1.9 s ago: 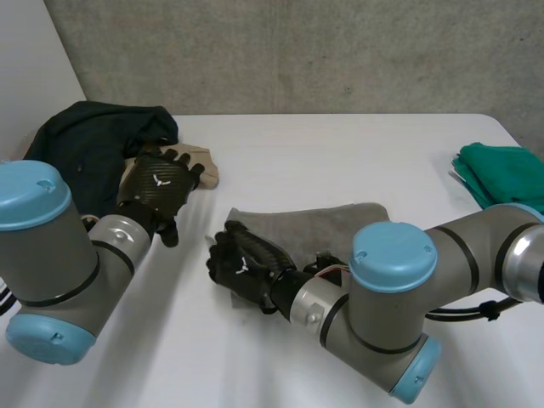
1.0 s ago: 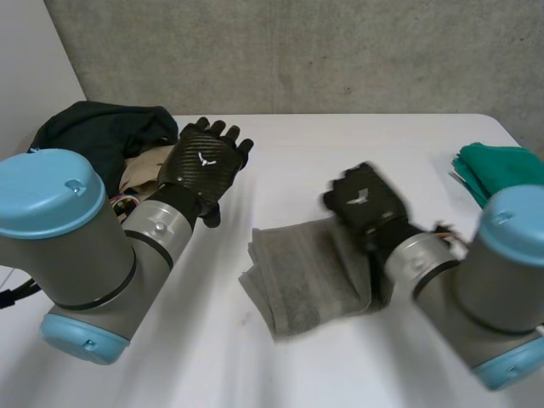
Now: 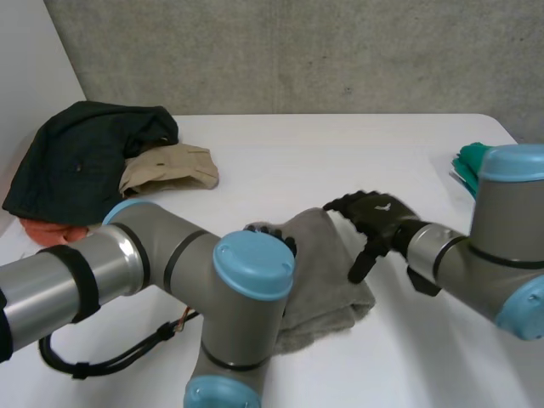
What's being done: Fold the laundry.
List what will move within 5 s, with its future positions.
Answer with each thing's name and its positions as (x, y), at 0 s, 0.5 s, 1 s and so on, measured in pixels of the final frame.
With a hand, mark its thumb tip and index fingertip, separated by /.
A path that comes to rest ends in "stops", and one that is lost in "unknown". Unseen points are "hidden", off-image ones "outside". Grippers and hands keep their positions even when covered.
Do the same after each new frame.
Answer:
grey towel: (304, 282) (304, 284) (297, 285) (288, 271) (303, 223) (482, 81) (502, 152) (506, 167) stops
dark navy shorts: (88, 159) (88, 159) (88, 159) (88, 159) (88, 159) (88, 159) (88, 159) (88, 159) (88, 159) (88, 139) (240, 204)
left robot hand: (276, 276)/(292, 242) (266, 240)/(294, 162) (315, 231)/(372, 148) (331, 236)/(398, 156) (323, 212)/(387, 126) (316, 172)/(377, 74) (318, 184)/(378, 88) (201, 153)/(245, 78) (81, 140)/(97, 89) (78, 78)/(86, 38) (272, 187)/(302, 140)
right robot hand: (353, 279)/(325, 207) (360, 283)/(319, 207) (337, 325)/(292, 251) (319, 295)/(291, 255) (332, 238)/(310, 208) (508, 92)/(500, 55) outside outside (394, 224)/(348, 154) (407, 232)/(362, 162) (428, 220)/(390, 147)

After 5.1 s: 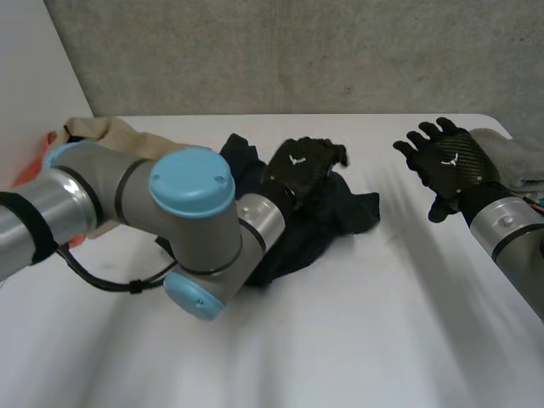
dark navy shorts: (270, 217) (259, 225) (270, 206) (323, 210) (334, 231) (333, 235) (331, 215) (329, 190) (344, 225) (327, 43) (298, 194)
left robot hand: (310, 208)/(345, 160) (183, 201)/(210, 147) (183, 193)/(199, 161) (294, 235)/(311, 196) (255, 242)/(283, 182) (215, 253)/(241, 200) (188, 209)/(209, 167) (162, 148)/(178, 118) (211, 155)/(224, 127) outside (180, 250)/(201, 212)
right robot hand: (433, 218)/(395, 145) (371, 264)/(335, 189) (354, 227)/(333, 177) (354, 153)/(337, 123) (440, 154)/(419, 85) (386, 321)/(365, 230) (407, 278)/(388, 203) (456, 173)/(439, 121) (449, 140)/(430, 112) outside (387, 212)/(365, 180)

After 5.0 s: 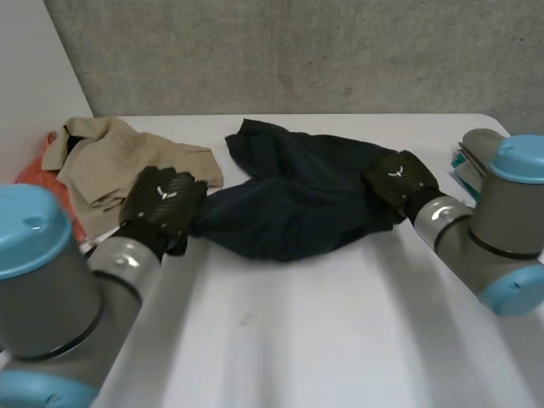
dark navy shorts: (298, 194) (302, 272) (293, 272) (290, 270) (283, 267) (284, 264) (287, 265) (309, 294) (314, 263) (313, 235) (309, 238)
left robot hand: (180, 250)/(201, 212) (169, 333)/(206, 272) (235, 204)/(259, 156) (217, 203)/(233, 174) (189, 222)/(203, 188) (175, 308)/(202, 233) (173, 375)/(204, 317) (201, 360)/(230, 312) (224, 251)/(245, 197) (232, 177)/(248, 114) (222, 183)/(241, 111)
right robot hand: (387, 212)/(365, 180) (421, 311)/(385, 275) (420, 317)/(384, 279) (419, 317)/(383, 278) (416, 306)/(383, 265) (413, 286)/(385, 246) (418, 288)/(387, 246) (457, 315)/(419, 268) (438, 253)/(410, 197) (395, 212)/(376, 154) (340, 237)/(322, 191)

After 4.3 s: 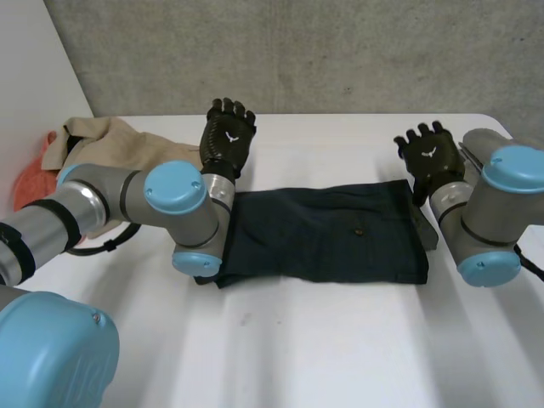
dark navy shorts: (314, 234) (310, 237) (306, 239) (302, 242) (308, 251) (310, 258) (308, 258) (299, 251) (311, 218) (415, 129) (504, 153)
left robot hand: (235, 174)/(252, 116) (226, 181)/(244, 112) (216, 187)/(236, 109) (207, 194)/(228, 105) (267, 201)/(285, 126) (272, 237)/(287, 184) (277, 224)/(307, 158) (296, 208)/(343, 128) (306, 208)/(360, 127) (306, 176)/(362, 78) (315, 195)/(373, 100)
right robot hand: (417, 202)/(397, 139) (362, 227)/(344, 177) (306, 252)/(290, 214) (251, 276)/(237, 251) (338, 232)/(315, 174) (370, 241)/(343, 181) (368, 269)/(342, 204) (351, 271)/(329, 214) (349, 235)/(330, 200) (425, 119)/(410, 81) outside

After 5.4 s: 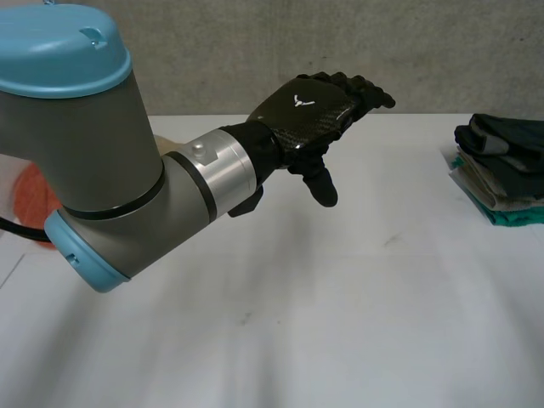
khaki shorts: (125, 170) (141, 150) (156, 129) (209, 151) (318, 235) (329, 243) (317, 225) (314, 253) (314, 276) stops
left robot hand: (330, 202)/(392, 105) (262, 161)/(304, 86) (195, 120)/(215, 67) (181, 133)/(193, 83) (245, 228)/(270, 152) (266, 264)/(281, 220) (256, 205)/(272, 169) (236, 213)/(256, 154) (225, 235)/(246, 164) (227, 241)/(245, 189) (218, 356)/(255, 272)
right robot hand: outside outside outside (412, 234)/(377, 162) (430, 226)/(402, 148) (407, 319)/(373, 240) (429, 244)/(404, 189) (431, 234)/(403, 174) (419, 246)/(390, 179) (399, 249)/(373, 184) (468, 311)/(415, 247)

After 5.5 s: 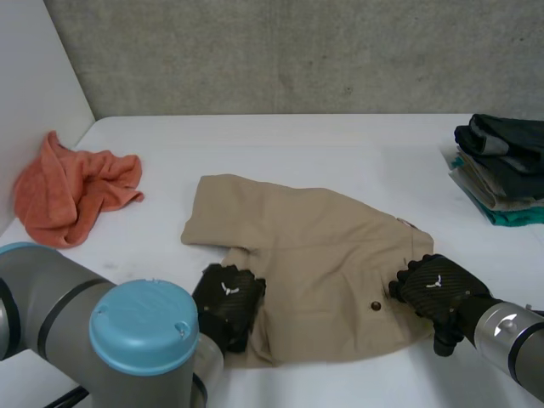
khaki shorts: (310, 270) (311, 240) (297, 193) (281, 178) (293, 208) (304, 238) (285, 241) (285, 242) (288, 235) (291, 228) (293, 223)
left robot hand: (240, 347)/(261, 293) (238, 235)/(254, 191) (228, 153)/(243, 115) outside outside (224, 289)/(246, 228) (167, 239)/(176, 197) (150, 241)/(170, 170) (162, 245)/(181, 184) (174, 249)/(192, 197) (183, 252)/(201, 208)
right robot hand: (441, 351)/(393, 289) (446, 270)/(414, 227) (472, 119)/(456, 86) (472, 63)/(462, 38) (440, 173)/(416, 124) (409, 283)/(370, 209) (400, 304)/(372, 259) (416, 306)/(382, 254) (414, 308)/(382, 255) stops

